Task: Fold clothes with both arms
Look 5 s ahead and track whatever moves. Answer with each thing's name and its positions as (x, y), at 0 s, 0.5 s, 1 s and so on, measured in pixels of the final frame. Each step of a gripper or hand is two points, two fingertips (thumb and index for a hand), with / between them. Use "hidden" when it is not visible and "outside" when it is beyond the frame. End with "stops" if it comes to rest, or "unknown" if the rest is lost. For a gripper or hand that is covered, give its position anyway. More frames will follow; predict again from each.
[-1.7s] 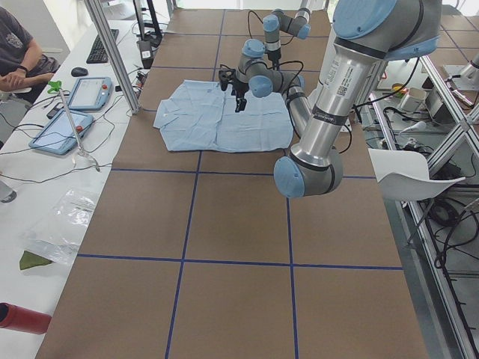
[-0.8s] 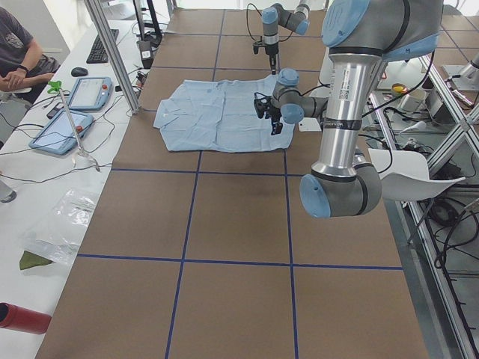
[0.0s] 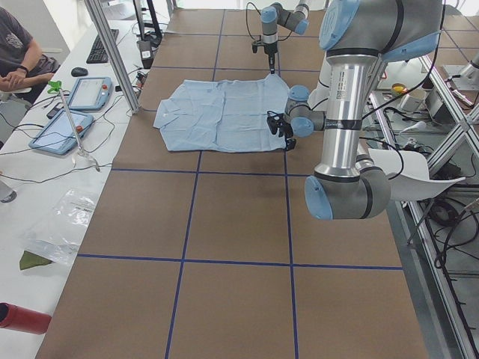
light blue shirt: (226, 117) (226, 117) (226, 116) (225, 116) (223, 115) (219, 115) (213, 115) (207, 115) (202, 115) (198, 115) (197, 116)
robot's left gripper: (286, 150)/(280, 138) (285, 151)/(281, 141) (284, 149)/(282, 143) (283, 146)/(283, 145) (282, 141)/(282, 141) (268, 139)/(268, 139) (255, 136)/(255, 136) (235, 127)/(235, 127) (210, 128)/(210, 128) (191, 131)/(191, 131) (182, 137)/(182, 137)
robot's right gripper: (273, 74)/(273, 74) (273, 74)/(273, 74) (272, 73)/(272, 73) (272, 73)/(272, 73) (269, 71)/(269, 71) (262, 66)/(262, 66) (254, 65)/(254, 65) (237, 60)/(237, 60) (216, 56)/(216, 56) (198, 57)/(198, 57) (190, 62)/(190, 62)

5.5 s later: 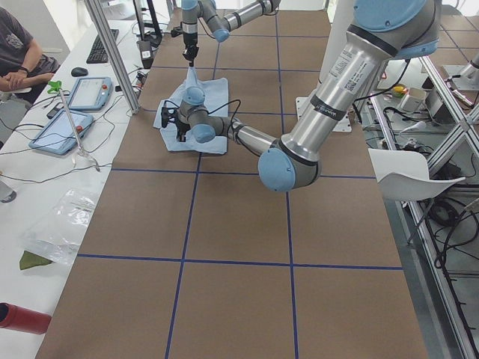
light blue shirt: (195, 117) (195, 117) (195, 117) (195, 117) (195, 117) (195, 117) (195, 117) (195, 117) (199, 114) (212, 105) (226, 98)
robot's left gripper: (179, 139)/(179, 139) (178, 140)/(178, 140) (179, 144)/(178, 132) (179, 144)/(178, 127) (179, 141)/(179, 125) stops
robot's right gripper: (192, 67)/(192, 67) (194, 69)/(194, 69) (191, 70)/(194, 68) (191, 71)/(198, 65) (208, 76)/(214, 71) (219, 83)/(224, 77) (221, 84)/(225, 78) (223, 83)/(223, 82) (225, 79)/(225, 79) (238, 68)/(238, 68) (259, 62)/(259, 62)

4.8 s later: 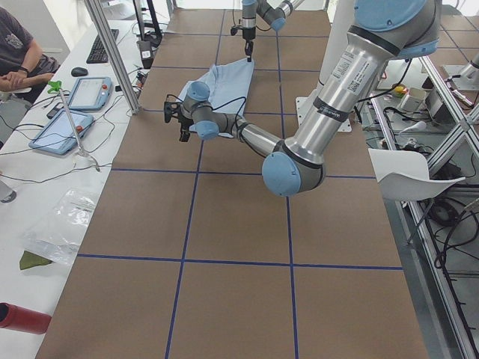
light blue shirt: (221, 99) (236, 96) (252, 93) (256, 92) stops
robot's left gripper: (181, 140)/(181, 123) (182, 140)/(181, 123) (182, 140)/(181, 123) (183, 140)/(182, 123) (186, 136)/(185, 119) (195, 129)/(193, 112) (216, 119)/(212, 102) (231, 118)/(226, 102) (233, 126)/(228, 112) (235, 128)/(230, 114) (237, 127)/(232, 115)
robot's right gripper: (251, 62)/(251, 62) (282, 65)/(282, 65) (304, 68)/(304, 68) (300, 66)/(299, 64) (283, 59)/(282, 57) (268, 52)/(269, 51) (260, 48)/(261, 47) stops

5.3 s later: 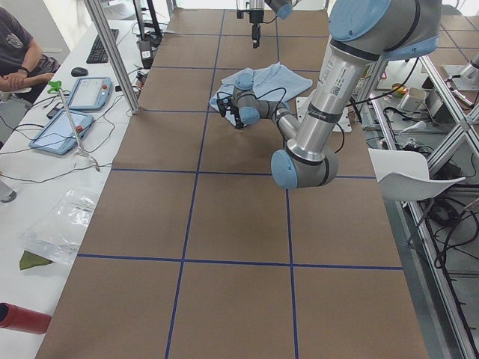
light blue shirt: (258, 93) (258, 93) (258, 93) (258, 93) (258, 93) (258, 92) (251, 99) (241, 102) (230, 105) stops
robot's left gripper: (237, 128)/(232, 115) (238, 128)/(233, 115) (241, 129)/(237, 117) (241, 128)/(237, 116) (240, 121)/(239, 117) (237, 119)/(237, 119) (218, 128)/(218, 128) (192, 122)/(192, 122) (179, 117)/(179, 117) (176, 117)/(176, 117) (174, 117)/(174, 117)

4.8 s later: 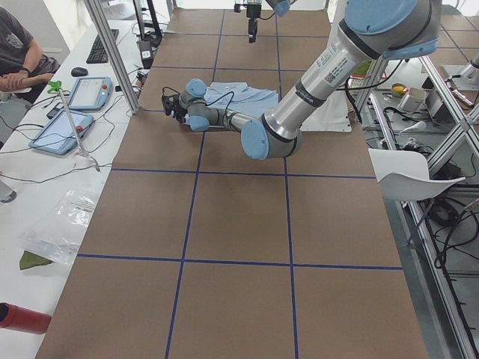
robot's left gripper: (175, 117)/(175, 117) (174, 117)/(174, 116) (174, 123)/(171, 108) (172, 126)/(169, 109) (185, 126)/(182, 109) (192, 121)/(189, 104) (195, 120)/(192, 103) (196, 121)/(193, 104) (197, 121)/(194, 104) stops
robot's right gripper: (251, 44)/(254, 43) (250, 43)/(253, 43) (249, 42)/(252, 41) (246, 46)/(249, 45) (246, 62)/(247, 58) (263, 83)/(259, 74) (271, 94)/(265, 83) (273, 96)/(266, 86) (272, 98)/(265, 87) (271, 98)/(264, 87) (268, 97)/(261, 86)

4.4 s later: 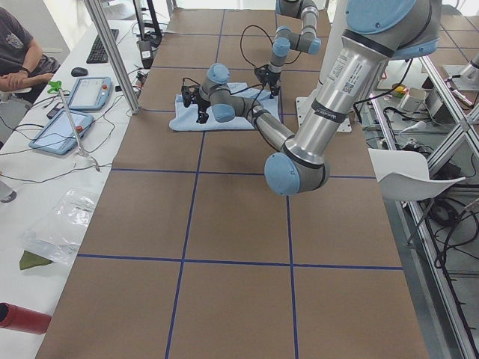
hand on the left: (13, 81)/(15, 88) (13, 81)/(15, 88) (13, 81)/(15, 88) (13, 81)/(15, 88) (13, 81)/(15, 88) (30, 65)/(35, 69) (21, 70)/(27, 73) (15, 73)/(21, 77) (16, 71)/(22, 75) (17, 67)/(23, 71) (22, 52)/(29, 58)
hand on the right: (2, 77)/(8, 85) (2, 77)/(8, 85) (2, 77)/(8, 85) (2, 77)/(8, 85) (2, 77)/(8, 85) (1, 77)/(3, 85) (6, 77)/(7, 84) (9, 75)/(10, 81) (10, 73)/(12, 79) (11, 71)/(13, 77) (13, 74)/(15, 81)
robot's left gripper: (198, 122)/(195, 105) (200, 122)/(196, 105) (200, 121)/(197, 105) (200, 119)/(197, 102) (200, 118)/(197, 101) (200, 118)/(197, 101) (200, 118)/(197, 101) (202, 119)/(199, 102) (220, 120)/(218, 103) (247, 118)/(241, 102) (271, 122)/(263, 109)
robot's right gripper: (271, 98)/(264, 87) (268, 97)/(262, 86) (264, 94)/(258, 83) (259, 89)/(254, 77) (252, 81)/(247, 69) (249, 77)/(244, 65) (245, 75)/(241, 63) (243, 78)/(239, 68) (245, 77)/(241, 68) (247, 74)/(244, 65) (249, 71)/(246, 63)

